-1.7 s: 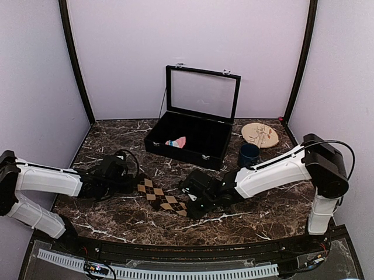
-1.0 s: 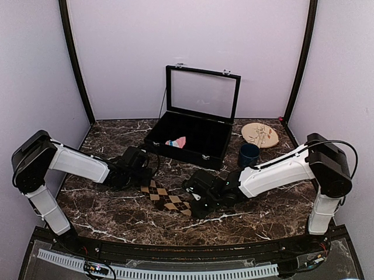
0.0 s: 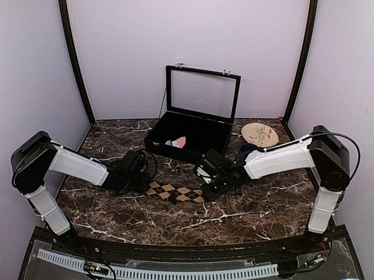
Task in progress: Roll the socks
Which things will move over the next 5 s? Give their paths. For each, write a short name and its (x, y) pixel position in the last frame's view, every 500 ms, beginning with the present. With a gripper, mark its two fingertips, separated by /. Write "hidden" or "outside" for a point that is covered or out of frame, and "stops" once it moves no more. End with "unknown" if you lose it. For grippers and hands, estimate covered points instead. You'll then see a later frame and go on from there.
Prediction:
brown argyle sock: (176, 194) (176, 194) (176, 194) (176, 194) (176, 194) (177, 194) (184, 193) (182, 191) (178, 191) (174, 191) (171, 191)
robot's right gripper: (204, 194)/(210, 191) (204, 189)/(213, 186) (208, 195)/(218, 194) (207, 196)/(216, 196) (206, 195)/(212, 195) (213, 196)/(215, 196) (221, 192)/(222, 191) (213, 180)/(215, 180) (203, 176)/(204, 176) (189, 178)/(191, 177) (175, 179)/(176, 179)

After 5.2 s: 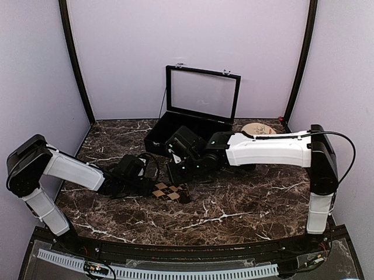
robot's left gripper: (144, 184)/(153, 186) (144, 184)/(153, 186) (141, 179)/(150, 180) (140, 184)/(141, 184) (142, 187)/(142, 187) (142, 188)/(142, 188) (144, 188)/(144, 188) (144, 189)/(144, 189) (137, 182)/(140, 182) (145, 174)/(154, 176) (155, 182)/(164, 187)
robot's right gripper: (170, 180)/(172, 179) (164, 183)/(165, 183) (160, 183)/(162, 183) (158, 184)/(159, 184) (153, 185)/(154, 185) (150, 185)/(152, 185) (149, 186)/(151, 186) (148, 188)/(151, 188) (153, 184)/(157, 184) (171, 183)/(177, 183) (183, 187)/(188, 187)

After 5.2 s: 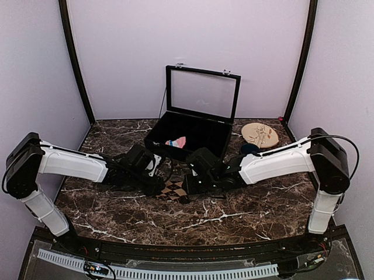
robot's left gripper: (155, 182)/(164, 186) (154, 183)/(163, 187) (158, 184)/(159, 184) (158, 179)/(158, 179) (157, 176)/(157, 176) (159, 172)/(160, 172) (159, 173)/(159, 173) (156, 175)/(156, 176) (152, 177)/(152, 177) (146, 188)/(146, 188) (144, 193)/(145, 193)
robot's right gripper: (183, 186)/(189, 186) (184, 188)/(190, 188) (185, 189)/(191, 189) (185, 189)/(192, 189) (181, 193)/(190, 192) (180, 198)/(189, 196) (181, 196)/(190, 195) stops

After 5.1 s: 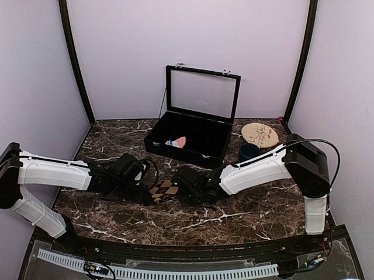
robot's left gripper: (145, 194)/(145, 194) (145, 197)/(146, 197) (146, 196)/(146, 197) (147, 195)/(147, 195) (149, 194)/(149, 194) (150, 193)/(150, 193) (150, 190)/(150, 190) (149, 189)/(149, 189) (149, 189)/(149, 189) (142, 186)/(150, 189) (144, 185)/(150, 187)
robot's right gripper: (183, 195)/(191, 194) (183, 196)/(191, 194) (193, 196)/(203, 194) (181, 179)/(191, 177) (173, 178)/(175, 178) (172, 187)/(174, 187) (179, 185)/(181, 185) (185, 187)/(190, 187) (184, 190)/(190, 191) (180, 197)/(185, 197) (179, 201)/(184, 202)

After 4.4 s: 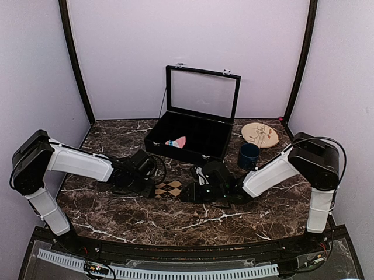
brown argyle sock: (169, 191) (169, 191) (170, 191) (173, 190) (178, 191) (181, 192) stops
robot's left gripper: (145, 187)/(150, 189) (142, 185)/(149, 188) (146, 183)/(152, 185) (152, 180)/(158, 183) (165, 174)/(170, 179) (174, 172)/(180, 177) (180, 174)/(185, 179) (182, 175)/(187, 180) stops
robot's right gripper: (181, 195)/(186, 196) (181, 201)/(184, 201) (182, 198)/(192, 198) (186, 175)/(190, 175) (189, 179)/(192, 179) (195, 189)/(198, 189) (193, 200)/(202, 193) (179, 211)/(187, 199) (183, 212)/(188, 198) (183, 209)/(187, 198) (185, 203)/(185, 202)

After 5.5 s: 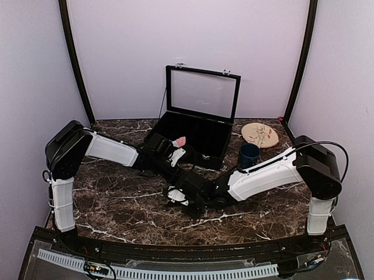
robot's left gripper: (181, 175)/(187, 180) (177, 167)/(185, 170) (160, 161)/(170, 163) (148, 170)/(157, 174) (156, 184)/(162, 192) (175, 196)/(179, 208) (174, 198)/(177, 209) (180, 196)/(183, 208) (180, 200)/(182, 210) (181, 204)/(182, 215) (184, 205)/(184, 213)
robot's right gripper: (184, 203)/(184, 203) (184, 203)/(184, 202) (183, 203)/(184, 203) (184, 202)/(184, 201) (184, 201)/(184, 201) (184, 204)/(185, 203) (187, 205)/(188, 204) (188, 206)/(188, 206) (190, 209)/(190, 209) (191, 211)/(192, 210) (193, 212)/(193, 211)

